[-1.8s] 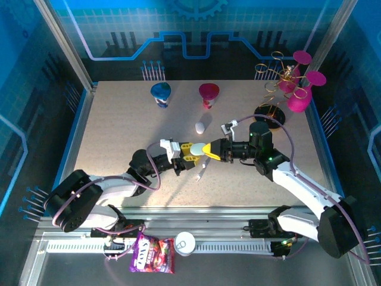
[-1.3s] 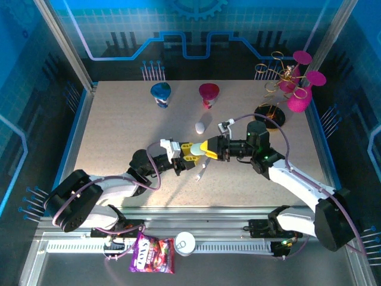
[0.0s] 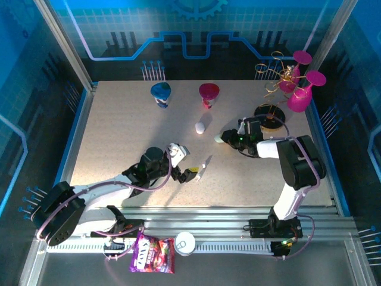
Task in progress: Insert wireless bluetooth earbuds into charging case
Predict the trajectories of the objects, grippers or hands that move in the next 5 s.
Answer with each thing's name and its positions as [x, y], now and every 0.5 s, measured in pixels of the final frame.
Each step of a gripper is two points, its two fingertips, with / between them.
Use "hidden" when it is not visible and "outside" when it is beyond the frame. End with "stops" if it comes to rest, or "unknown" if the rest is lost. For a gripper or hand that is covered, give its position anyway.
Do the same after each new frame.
white earbud charging case: hidden hidden [155, 165] [155, 165] [155, 165] [155, 165] [154, 166] [156, 158] [172, 152] [175, 151] [179, 150]
robot's left gripper: [186, 149]/[198, 167] [164, 144]/[183, 155] [134, 156]/[156, 157] [139, 161]/[159, 160] [145, 160]/[161, 155] [148, 169]/[159, 160] [148, 169]/[156, 162] [153, 158]/[158, 152] [172, 151]/[177, 145] [175, 150]/[180, 144] [169, 153]/[183, 139]
robot's right gripper: [223, 137]/[225, 139] [224, 131]/[233, 137] [207, 145]/[221, 143] [195, 157]/[209, 151] [193, 160]/[205, 154] [190, 163]/[202, 156] [190, 163]/[202, 156] [185, 163]/[197, 158] [180, 155]/[187, 154] [178, 153]/[180, 152] [182, 149]/[184, 149]

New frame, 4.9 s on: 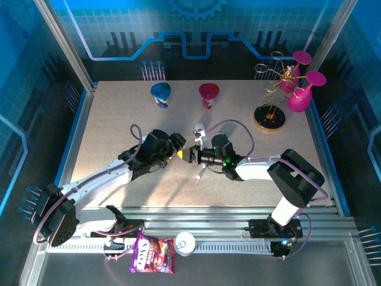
white earbud charging case: [175, 151] [195, 145] [201, 145] [199, 150] [197, 154] [196, 155] [195, 157] [193, 156] [189, 151] stops
robot's left gripper: [170, 154]/[183, 141] [166, 138]/[183, 135] [187, 142]/[197, 157] [196, 151]/[199, 166] [198, 154]/[199, 161] [198, 159]/[198, 164] [197, 159]/[197, 165] [195, 157]/[196, 162] [191, 153]/[192, 158] stops
robot's right gripper: [180, 152]/[182, 151] [200, 145]/[201, 144] [206, 148]/[206, 146] [203, 155]/[203, 154] [202, 160]/[202, 158] [202, 157]/[203, 150] [204, 149]/[207, 142] [216, 140]/[223, 137] [210, 155]/[219, 154] [200, 164]/[208, 163] [196, 171]/[203, 170]

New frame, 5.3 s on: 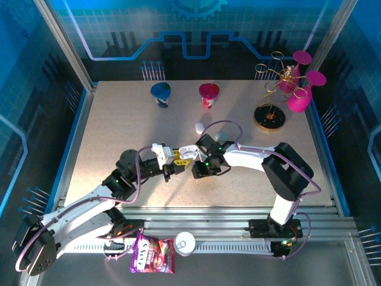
white wireless earbud: [198, 178] hidden hidden hidden hidden hidden [196, 153] stops
robot's left gripper: [189, 155]/[190, 159] [189, 155]/[191, 159] [189, 155]/[191, 159] [189, 153]/[191, 158] [192, 155]/[194, 159] [195, 155]/[196, 159] stops
robot's right gripper: [196, 175]/[202, 175] [197, 176]/[201, 176] [197, 176]/[200, 176] [206, 165]/[210, 165] [217, 146]/[220, 145] [203, 148]/[205, 146] [200, 148]/[203, 146] [200, 148]/[203, 146] [199, 151]/[202, 148] [203, 149]/[206, 147] [202, 150]/[206, 147]

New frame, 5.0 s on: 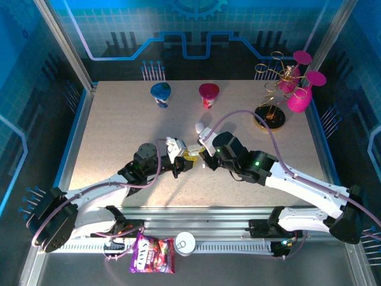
robot's right gripper: [203, 150]/[206, 147] [198, 152]/[203, 148] [196, 152]/[205, 144] [206, 143]/[217, 137] [205, 149]/[214, 145] [203, 152]/[212, 147] [208, 150]/[218, 145] [204, 152]/[214, 147] [202, 151]/[212, 147] [206, 149]/[215, 144] [203, 150]/[213, 145]

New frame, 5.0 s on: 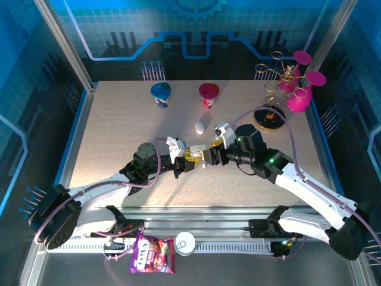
white earbud charging case: [198, 151] [198, 151] [199, 151] [199, 152] [198, 153] [197, 155] [195, 156] [191, 157] stops
white wireless earbud: [200, 153] [199, 153] [201, 153] [200, 154] [199, 155] [199, 157] [197, 158] [193, 160] stops
robot's left gripper: [199, 154]/[201, 158] [199, 154]/[201, 158] [200, 154]/[201, 158] [200, 153]/[201, 157] [200, 156]/[201, 160] [200, 155]/[201, 160] [196, 157]/[197, 162] [191, 158]/[192, 163] stops
robot's right gripper: [203, 150]/[213, 145] [202, 149]/[212, 144] [204, 147]/[214, 142] [206, 149]/[216, 144] [203, 147]/[212, 142] [204, 149]/[213, 144] [210, 144]/[220, 138] [212, 149]/[222, 149] [194, 156]/[203, 156] [194, 161]/[204, 160] [199, 168]/[209, 167]

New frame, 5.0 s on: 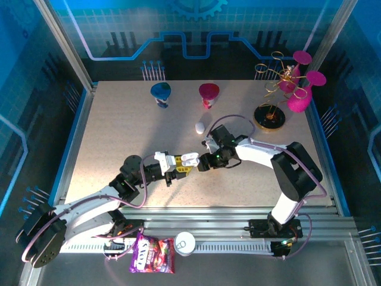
white earbud charging case: [190, 160] [190, 160] [190, 160] [190, 160] [189, 160] [189, 160] [190, 159] [193, 156] [193, 151] [192, 148] [191, 145]
white wireless earbud: [192, 162] [192, 162] [192, 162] [192, 162] [192, 162] [192, 162] [192, 162] [195, 158] [195, 153] hidden hidden
white wireless earbud: hidden [204, 168] hidden hidden [204, 170] [204, 170] [206, 170] hidden [199, 147] [192, 147] [187, 146]
robot's left gripper: [191, 161]/[192, 166] [191, 161]/[192, 166] [191, 161]/[192, 166] [190, 161]/[192, 166] [191, 161]/[192, 166] [191, 161]/[192, 166] [191, 161]/[192, 166] [194, 157]/[196, 161] [195, 153]/[197, 157] [194, 150]/[196, 154] [194, 147]/[196, 151]
robot's right gripper: [199, 168]/[209, 167] [198, 165]/[208, 163] [197, 176]/[206, 173] [199, 165]/[207, 164] [202, 169]/[207, 168] [202, 169]/[207, 168] [203, 169]/[207, 168] [207, 148]/[210, 147] [203, 142]/[205, 141] [188, 147]/[190, 146] [187, 147]/[189, 145]

